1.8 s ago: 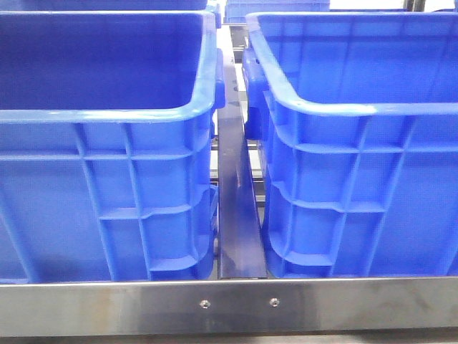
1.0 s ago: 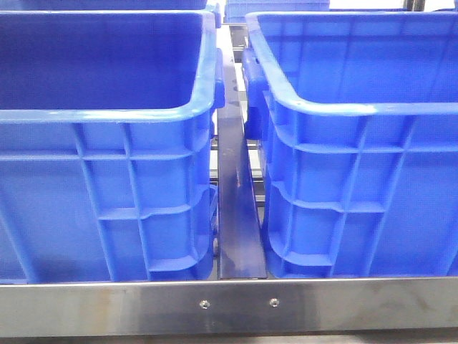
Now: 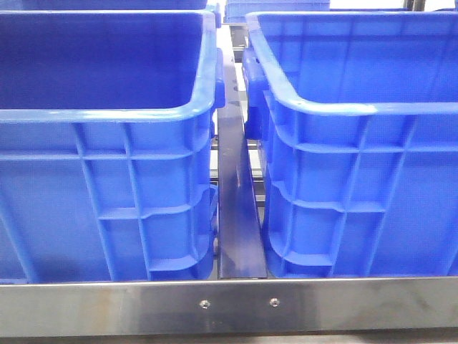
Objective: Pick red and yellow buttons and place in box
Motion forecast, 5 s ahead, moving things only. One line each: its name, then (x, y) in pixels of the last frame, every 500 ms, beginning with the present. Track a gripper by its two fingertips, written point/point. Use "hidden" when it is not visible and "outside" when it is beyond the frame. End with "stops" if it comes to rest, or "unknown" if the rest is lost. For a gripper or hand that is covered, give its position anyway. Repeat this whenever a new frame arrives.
red push button: hidden hidden hidden hidden (34, 13) (169, 11) (202, 19) (229, 24) stops
left gripper: outside outside outside outside (14, 25)/(36, 1) (149, 21)/(170, 0) (179, 33)/(201, 6) (204, 42)/(226, 11) stops

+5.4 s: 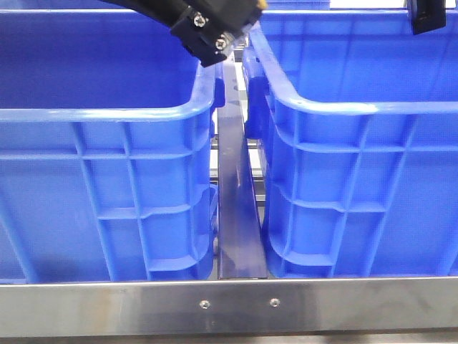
red push button: (229, 21) (230, 4) (343, 3) (380, 39) (359, 98) (380, 110) (382, 117) hidden hidden hidden hidden
left gripper: (204, 39)/(226, 9) (202, 44)/(243, 0) (184, 11)/(229, 0) (184, 11)/(229, 0) (184, 11)/(229, 0) (183, 11)/(229, 0) (183, 11)/(229, 0) (183, 11)/(229, 0) outside outside (41, 143)/(130, 138)
right gripper: outside outside outside (376, 1)/(399, 6) (346, 70)/(374, 71) (365, 82)/(393, 82) (358, 89)/(392, 89) (357, 65)/(408, 66) outside outside outside

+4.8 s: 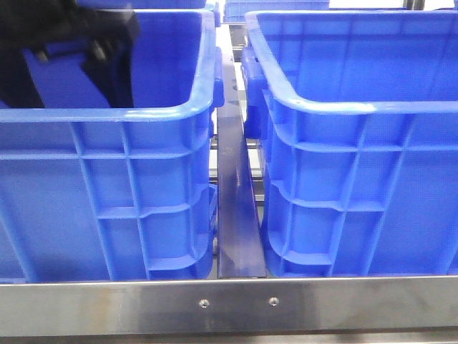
yellow push button: hidden hidden hidden hidden (206, 1) (212, 2) (218, 3) (262, 1) (416, 30) (455, 86) (452, 108)
left gripper: (34, 123)/(126, 116) (52, 172)/(136, 171) (77, 171)/(106, 169) outside outside outside outside outside outside outside outside
right gripper: outside outside outside outside outside outside outside outside (447, 3)/(457, 6) (448, 57)/(457, 59) (438, 84)/(457, 84)

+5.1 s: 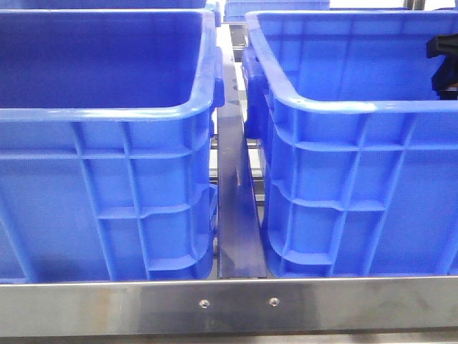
right gripper: (436, 87)/(457, 87) (443, 58)/(457, 59) (449, 29)/(457, 31) outside outside outside outside outside outside outside outside

